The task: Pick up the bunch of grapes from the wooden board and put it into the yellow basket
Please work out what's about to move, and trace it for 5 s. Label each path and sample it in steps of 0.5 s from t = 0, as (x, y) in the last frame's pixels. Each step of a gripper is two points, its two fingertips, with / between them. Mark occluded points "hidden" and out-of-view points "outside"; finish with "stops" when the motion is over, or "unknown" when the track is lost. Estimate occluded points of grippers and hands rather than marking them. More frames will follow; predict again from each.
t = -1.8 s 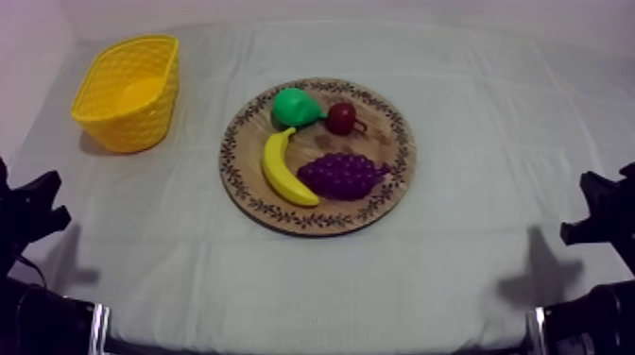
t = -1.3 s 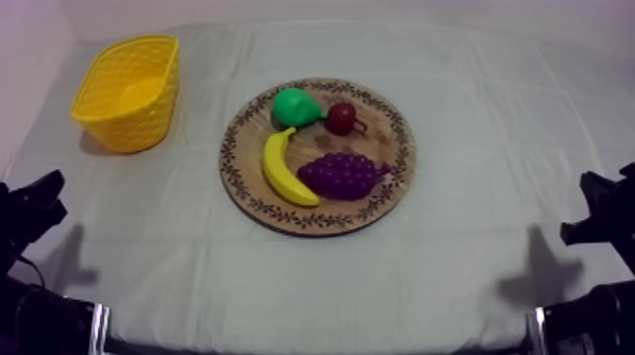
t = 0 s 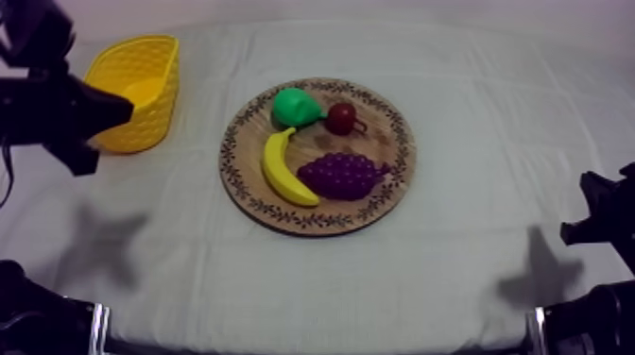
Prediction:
robot's left gripper: (127, 118)/(127, 118) (195, 120)/(195, 120) (285, 159)/(285, 159) (332, 156)/(332, 156) (348, 140)/(348, 140) (326, 143)/(333, 160) (315, 132)/(328, 180) (327, 147)/(336, 202) (330, 147)/(337, 198) stops

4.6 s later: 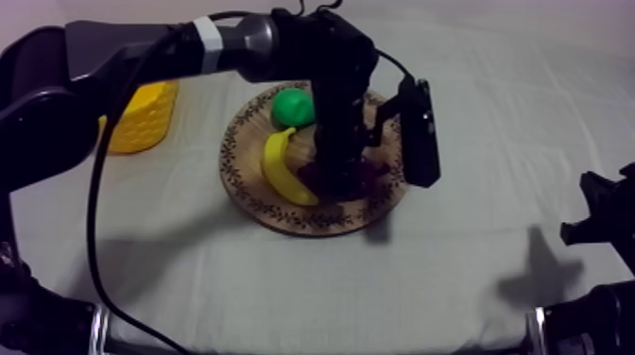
purple bunch of grapes: (343, 177) (343, 177) (340, 173) (330, 135) (294, 82) (252, 25) (167, 2) (125, 5) (128, 40) (131, 74) (133, 102)
robot's left gripper: (332, 146)/(339, 198) (332, 151)/(341, 196) (331, 151)/(342, 190) (316, 116)/(331, 159) (296, 70)/(318, 113) (233, 19)/(264, 50) outside/(184, 9) (111, 3)/(145, 11) (103, 36)/(138, 37) (104, 68)/(139, 67) (101, 75)/(146, 75)

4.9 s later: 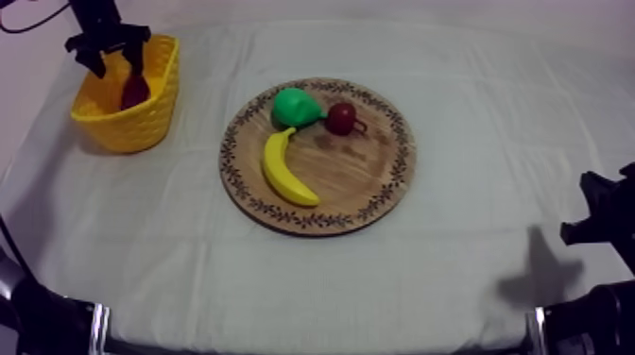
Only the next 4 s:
robot's left gripper: (102, 75)/(143, 75) (98, 74)/(149, 73) (90, 64)/(135, 62) (76, 51)/(110, 49) (47, 61)/(64, 60) (44, 104)/(47, 105) (49, 150)/(49, 150) (65, 189)/(65, 189) (59, 183)/(59, 183)

